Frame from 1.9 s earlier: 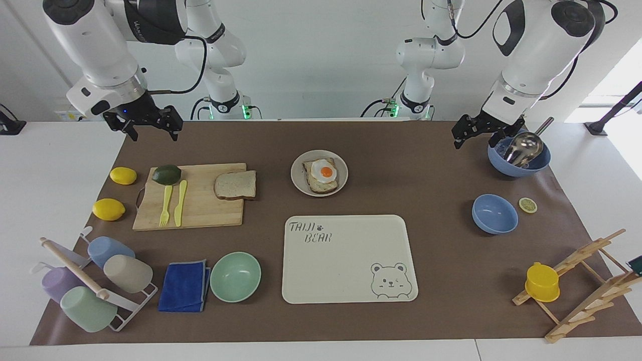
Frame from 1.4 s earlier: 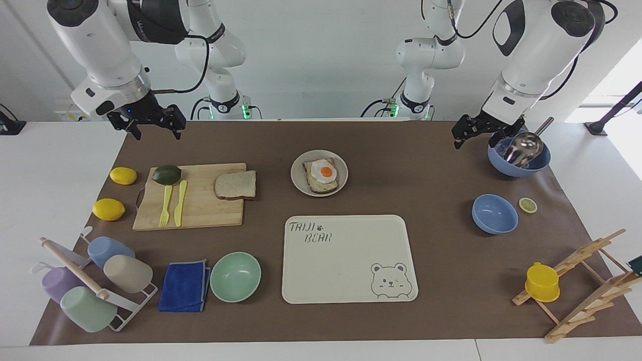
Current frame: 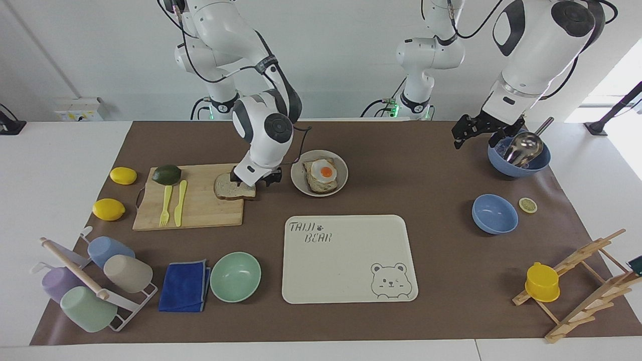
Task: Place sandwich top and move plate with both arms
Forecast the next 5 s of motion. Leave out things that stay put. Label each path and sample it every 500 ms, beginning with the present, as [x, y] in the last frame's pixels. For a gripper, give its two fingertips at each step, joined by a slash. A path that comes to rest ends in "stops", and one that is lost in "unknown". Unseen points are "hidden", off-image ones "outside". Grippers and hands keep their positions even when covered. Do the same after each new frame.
plain bread slice: [236, 185] [236, 185] [236, 185] [235, 185] [245, 184] [282, 174] [310, 167] [315, 166] stops
robot's right gripper: [237, 186]/[263, 186] [238, 183]/[263, 183] [237, 184]/[259, 184] [240, 184]/[253, 184] [253, 179]/[256, 179] [294, 163]/[296, 163] [320, 157]/[322, 157] [325, 158]/[327, 158] [324, 157]/[334, 157] [306, 161]/[334, 161] [217, 155]/[251, 157]

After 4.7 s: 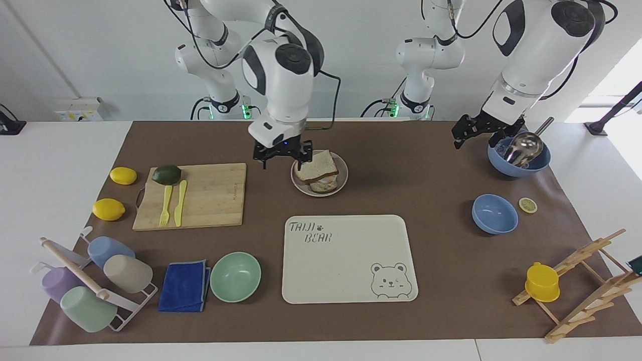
robot's left gripper: [460, 146]/[491, 144] [459, 145]/[491, 144] [460, 144]/[492, 142] [450, 144]/[480, 143] [409, 147]/[437, 149] [373, 156]/[399, 155] [353, 162]/[377, 160] [350, 166]/[369, 163] [345, 170]/[362, 167] [342, 173]/[356, 171] [342, 174]/[351, 172]
robot's right gripper: [265, 167]/[296, 168] [175, 142]/[211, 145] [163, 134]/[199, 136] [156, 132]/[192, 135] [150, 131]/[186, 133] stops

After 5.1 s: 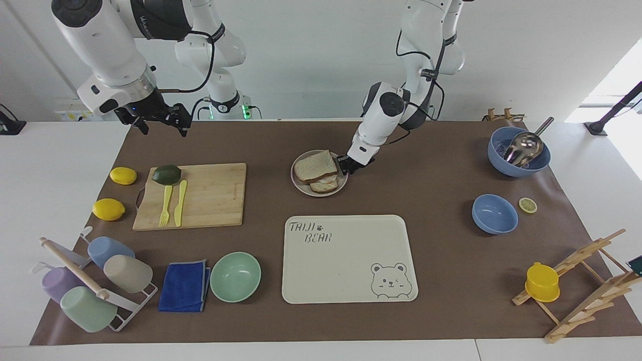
plain bread slice: [316, 166] [315, 174] [319, 175] [333, 186] [345, 215] [351, 246] [352, 250] stops
round beige plate: [319, 173] [320, 179] [324, 180] [339, 192] [352, 222] [358, 252] [358, 257] stops
toast with fried egg: [321, 175] [322, 182] [326, 183] [341, 196] [355, 226] [361, 257] [361, 261] stops
robot's left gripper: [342, 174]/[350, 172] [344, 172]/[345, 172] [350, 175]/[351, 175] [371, 183]/[372, 183] [386, 213]/[387, 213] [392, 246]/[393, 246] [390, 248]/[391, 248] [386, 249]/[398, 248] [424, 235]/[451, 232] [464, 177]/[495, 173] [464, 146]/[495, 142]

